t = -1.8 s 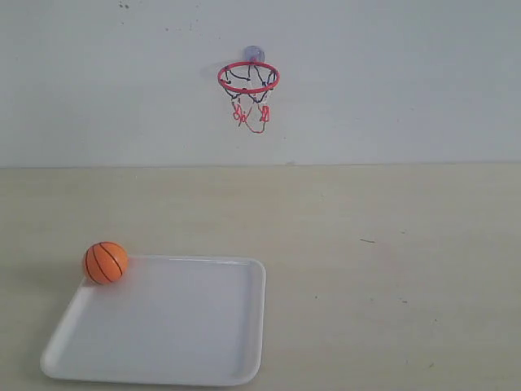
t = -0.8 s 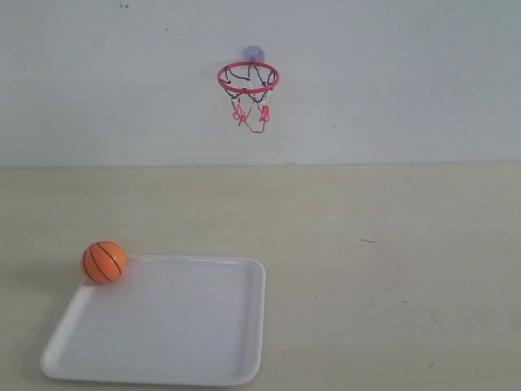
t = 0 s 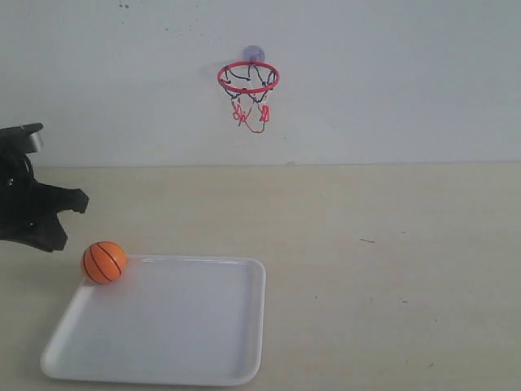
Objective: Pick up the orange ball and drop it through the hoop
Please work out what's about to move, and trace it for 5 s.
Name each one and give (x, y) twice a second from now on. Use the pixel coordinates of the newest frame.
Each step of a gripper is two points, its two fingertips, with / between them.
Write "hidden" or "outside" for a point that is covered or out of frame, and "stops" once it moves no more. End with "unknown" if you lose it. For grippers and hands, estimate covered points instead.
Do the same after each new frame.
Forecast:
small orange basketball: (103, 262) (103, 262) (107, 265) (128, 184) (170, 92) (231, 42) (242, 45) (253, 92) (302, 163) (370, 160) (429, 164)
robot's left gripper: (53, 242)/(58, 242) (62, 248)/(110, 249) (90, 259)/(133, 264) (104, 230)/(136, 234) (161, 58)/(187, 52) (232, 45)/(254, 36) (239, 44)/(260, 33) (224, 45)/(246, 30) (222, 47)/(245, 31) (205, 61)/(206, 59) (201, 67)/(202, 66)

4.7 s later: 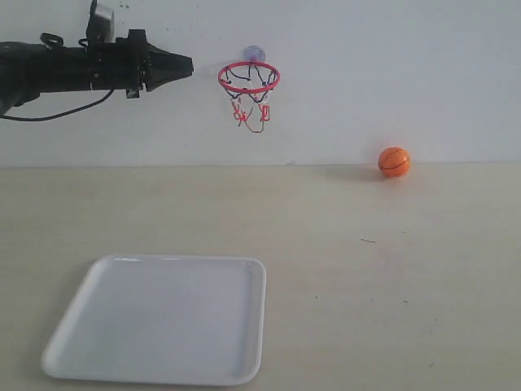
small orange basketball: (394, 162) (453, 165) (479, 160) (484, 159) (489, 159) (493, 158) (500, 157) (505, 157) stops
robot's left gripper: (194, 69)/(195, 68) (199, 67)/(200, 65) (180, 118)/(181, 117) (163, 318)/(164, 316) outside outside outside outside outside stops

